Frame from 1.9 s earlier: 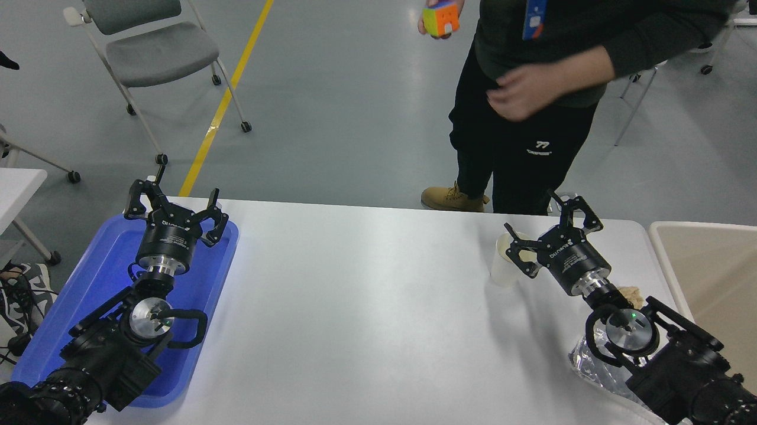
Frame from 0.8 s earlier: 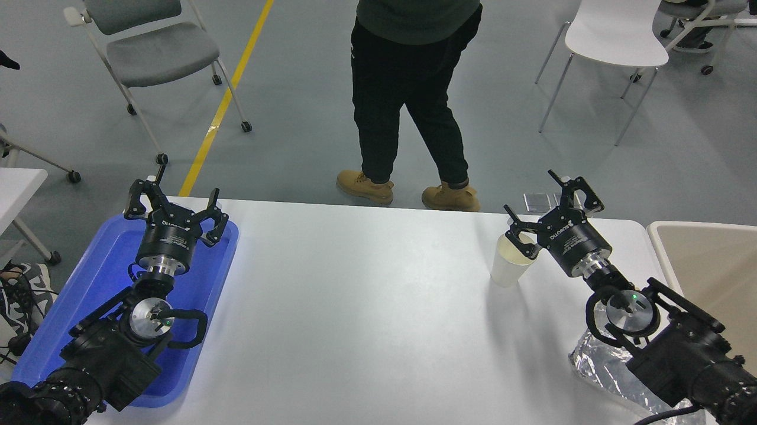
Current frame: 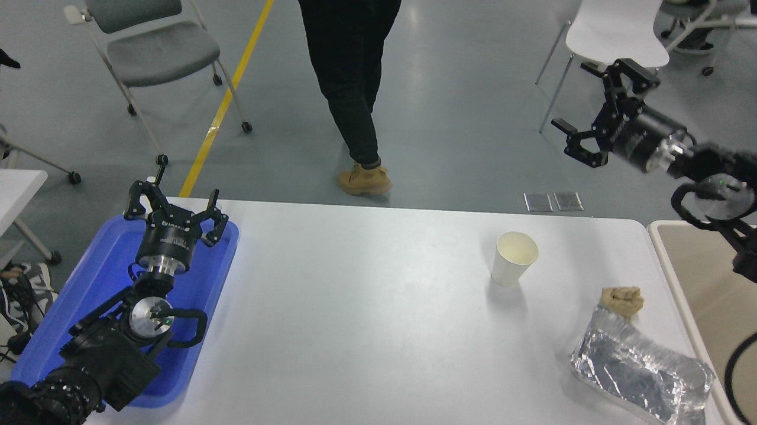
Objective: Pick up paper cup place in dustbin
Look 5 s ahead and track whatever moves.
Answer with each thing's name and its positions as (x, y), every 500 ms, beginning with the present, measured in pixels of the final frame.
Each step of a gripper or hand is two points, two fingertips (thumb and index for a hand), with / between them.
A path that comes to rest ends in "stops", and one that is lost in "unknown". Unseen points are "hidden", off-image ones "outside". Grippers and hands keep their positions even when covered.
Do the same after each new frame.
robot's right gripper: (580, 67)/(554, 120) (564, 113)/(588, 151) (557, 206)/(603, 216) (568, 294)/(619, 295) (614, 332)/(672, 336) (621, 327)/(680, 332) (612, 298)/(668, 301) (568, 251)/(616, 249) (541, 234)/(584, 233) (529, 248)/(570, 248) (536, 256)/(543, 256)

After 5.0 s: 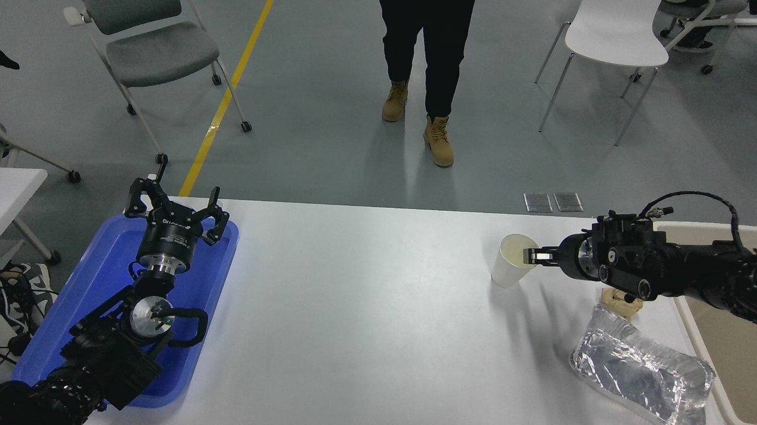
white paper cup: (513, 260) (511, 261) (522, 225) (547, 176) (568, 150) hidden hidden hidden (748, 312) (710, 355) hidden
left hand: outside outside outside (385, 4)/(372, 13) (415, 2)/(413, 10) (422, 2)/(419, 8) (426, 1)/(422, 8) stops
right hand: outside (537, 2)/(543, 11) (494, 10)/(496, 25) (511, 4)/(515, 13) (457, 3)/(453, 14) (443, 1)/(441, 7) stops
robot's right gripper: (535, 255)/(544, 256) (528, 258)/(528, 258) (535, 223)/(535, 223) (567, 163)/(567, 163) (595, 137)/(595, 137) (749, 146)/(749, 146) outside outside outside outside (745, 254)/outside

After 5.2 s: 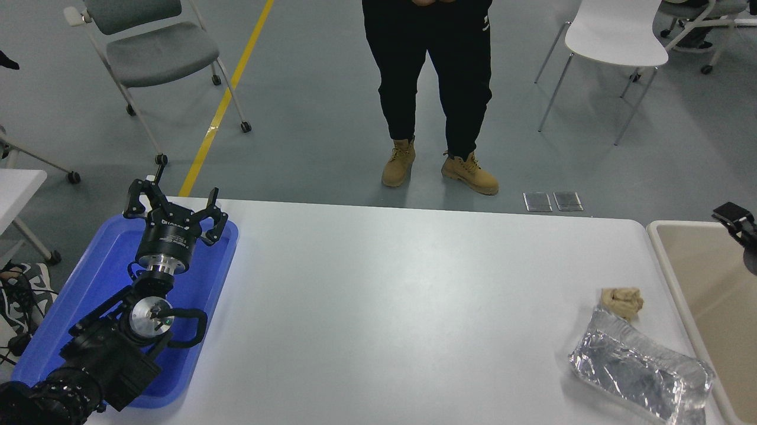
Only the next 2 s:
robot's right gripper: (717, 211)/(746, 250) (613, 118)/(630, 159) (549, 121)/(586, 150) (542, 165)/(595, 170) (544, 230)/(599, 222)

